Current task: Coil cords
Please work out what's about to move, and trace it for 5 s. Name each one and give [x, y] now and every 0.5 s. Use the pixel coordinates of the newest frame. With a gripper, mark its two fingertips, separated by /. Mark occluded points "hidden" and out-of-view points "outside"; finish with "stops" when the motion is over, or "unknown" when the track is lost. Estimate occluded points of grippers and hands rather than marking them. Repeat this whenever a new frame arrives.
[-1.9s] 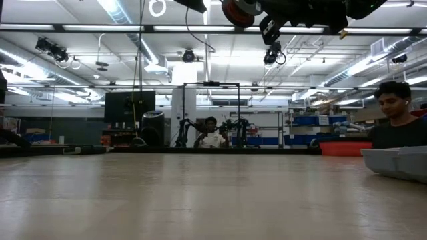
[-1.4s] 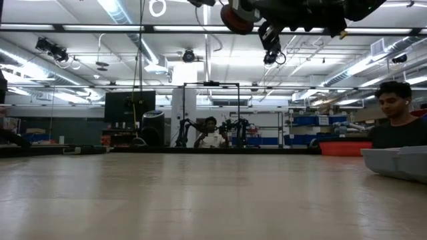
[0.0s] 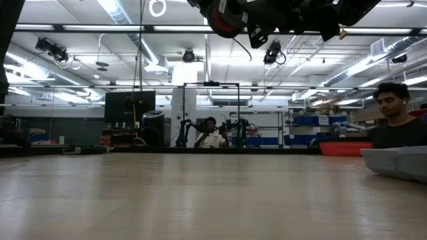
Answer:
black spool of red wire: [227, 17] [228, 9] [226, 2] hidden hidden hidden hidden hidden hidden hidden hidden
robot's left gripper: [248, 24]/[248, 24] [249, 40]/[249, 40] [248, 41]/[248, 41] [242, 32]/[242, 32] [243, 25]/[243, 25] [243, 15]/[243, 15] [246, 15]/[246, 15] [240, 25]/[240, 25] [230, 55]/[230, 54] [219, 67]/[214, 62] [198, 73]/[192, 66]
robot's right gripper: [244, 8]/[243, 9] [243, 5]/[243, 5] outside outside outside outside outside outside outside outside outside

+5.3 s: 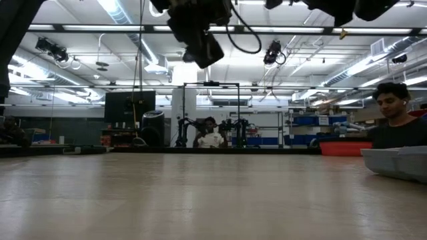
black spool of red wire: hidden [278, 5] [285, 28] [286, 44] [285, 46] [284, 48] [282, 48] [277, 46] [272, 44] stops
robot's left gripper: [203, 60]/[196, 50] [256, 64]/[251, 58] [275, 73]/[275, 71] [269, 64]/[271, 62] [270, 54]/[273, 50] [273, 48]/[273, 48] [266, 48]/[266, 48] [259, 45]/[259, 45] stops
robot's right gripper: outside outside [296, 20]/[296, 20] [296, 36]/[296, 36] [295, 41]/[295, 41] [294, 42]/[292, 44] [302, 29]/[299, 33] [298, 72]/[297, 73] [297, 111]/[297, 110] [288, 115]/[289, 114] [288, 116]/[289, 113]

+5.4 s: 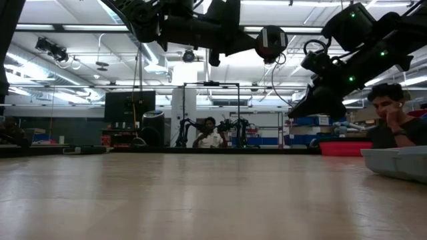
black spool of red wire: [272, 43] [267, 45] [256, 59] [253, 71] [256, 68] [261, 61] [266, 55] stops
robot's left gripper: [259, 43]/[259, 43] [255, 45]/[255, 45] [244, 57]/[244, 57] [243, 68]/[243, 68] [249, 66]/[249, 66] [254, 54]/[254, 54] stops
robot's right gripper: [289, 115]/[289, 114] [278, 102]/[278, 102] [252, 81]/[252, 81] [254, 57]/[254, 57] [289, 60]/[289, 60] [274, 72]/[275, 72] [286, 81]/[286, 79] [296, 82]/[295, 79] [301, 86]/[300, 83] [301, 91]/[299, 87] [299, 90]/[297, 87]

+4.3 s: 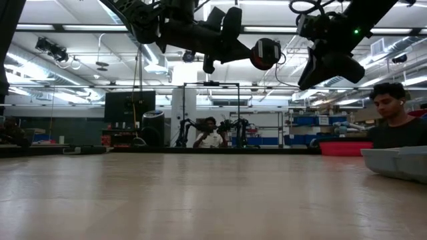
black spool of red wire: [266, 54] [266, 51] [266, 51] [266, 51] [265, 51] [265, 55] [260, 57] [260, 49] [262, 46] [263, 39] [262, 38]
robot's left gripper: [254, 54]/[254, 54] [254, 52]/[254, 52] [254, 51]/[254, 51] [254, 51]/[254, 51] [253, 51]/[253, 51] [253, 55]/[253, 55] [249, 56]/[249, 56] [251, 42]/[251, 42] [251, 42]/[251, 42] [253, 35]/[253, 35] [252, 35]/[252, 35]
robot's right gripper: [301, 88]/[300, 84] [300, 91]/[298, 87] [297, 89]/[297, 88] [277, 76]/[277, 76] [259, 56]/[259, 56] [249, 35]/[249, 35] [278, 44]/[278, 44] [275, 57]/[275, 57] [283, 51]/[283, 51] [275, 53]/[275, 53] [274, 56]/[275, 55]

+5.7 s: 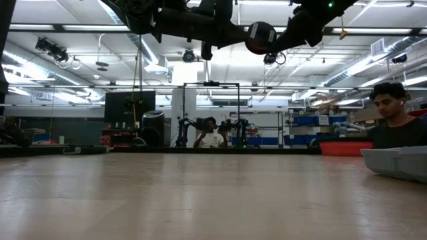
black spool of red wire: [261, 38] [262, 43] [263, 49] [262, 54] [262, 52] [262, 51] [263, 50] [263, 47] [262, 49] [259, 57] [259, 59]
robot's left gripper: [251, 36]/[251, 36] [251, 37]/[251, 37] [251, 49]/[251, 49] [250, 53]/[250, 53] [250, 52]/[250, 52] [250, 50]/[250, 50] [251, 48]/[251, 48] [251, 48]/[251, 48] [250, 47]/[250, 47] [249, 53]/[249, 53] [247, 59]/[247, 59]
robot's right gripper: [270, 50]/[270, 49] [268, 48]/[269, 47] [279, 59]/[279, 58] [292, 60]/[293, 59] [294, 52]/[294, 51] [300, 70]/[299, 70] [297, 91]/[296, 90] [290, 87]/[290, 87] [260, 80]/[260, 80] [247, 53]/[247, 53] [268, 32]/[268, 32]

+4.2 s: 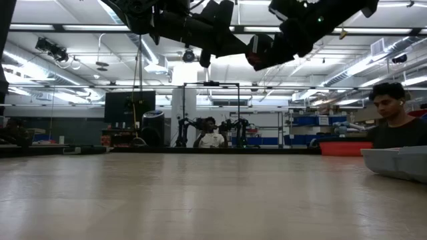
black spool of red wire: [261, 51] [258, 61] [260, 57] [263, 41] [263, 42] [262, 54] [261, 62] [260, 64] [259, 67] [255, 82] [255, 87]
robot's left gripper: [249, 49]/[249, 49] [247, 58]/[247, 58] [248, 56]/[248, 56] [252, 36]/[252, 36] [253, 39]/[253, 39] [254, 58]/[254, 58] [245, 73]/[245, 73] [245, 71]/[245, 71] [246, 71]/[246, 71] [239, 90]/[239, 90] [240, 91]/[240, 91]
robot's right gripper: [256, 71]/[256, 71] [248, 39]/[248, 39] [287, 42]/[287, 42] [277, 59]/[277, 59] [259, 56]/[259, 56] [262, 75]/[262, 75] [263, 83]/[263, 83] [261, 83]/[262, 82] [253, 75]/[254, 75] [257, 53]/[258, 55] [267, 57]/[267, 59]

